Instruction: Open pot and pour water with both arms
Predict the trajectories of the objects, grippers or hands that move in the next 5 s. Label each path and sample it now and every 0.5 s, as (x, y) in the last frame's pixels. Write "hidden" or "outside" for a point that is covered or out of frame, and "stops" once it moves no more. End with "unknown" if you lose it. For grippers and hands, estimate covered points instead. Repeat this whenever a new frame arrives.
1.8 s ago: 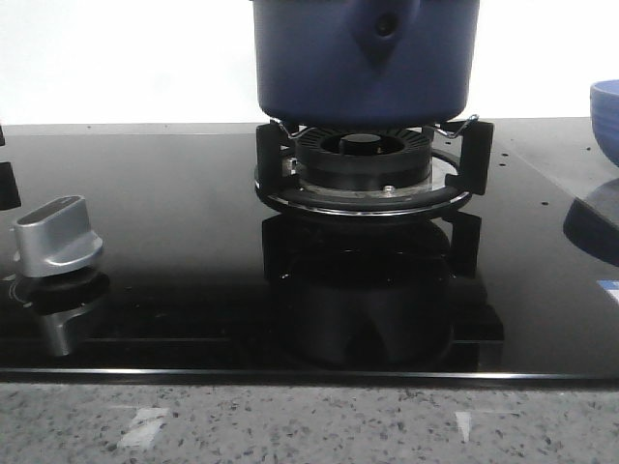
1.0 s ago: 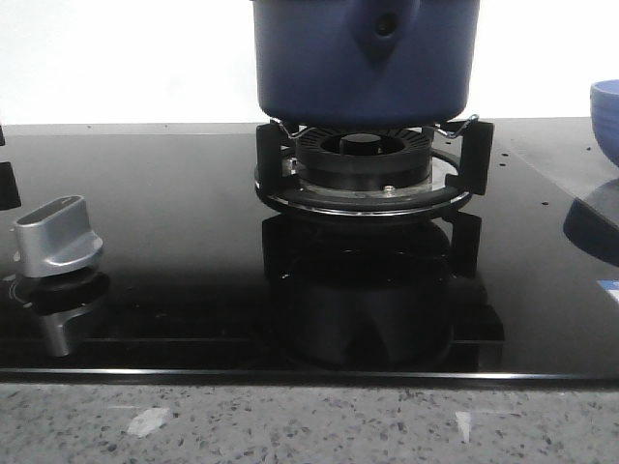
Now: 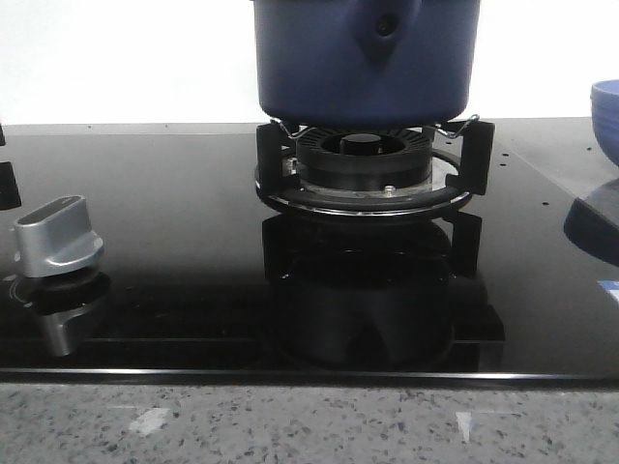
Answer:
blue bowl: (606, 121) (606, 121) (606, 121) (603, 94) (596, 49) (590, 4) hidden hidden hidden hidden hidden

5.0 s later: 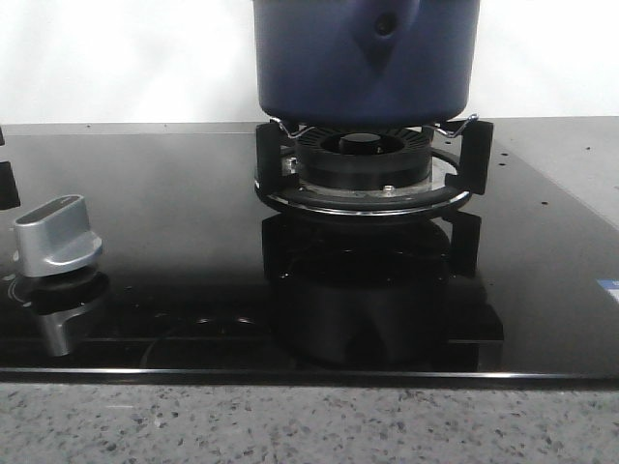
blue bowl: hidden hidden hidden hidden hidden hidden hidden (608, 70) (607, 118) (609, 123) (609, 123)

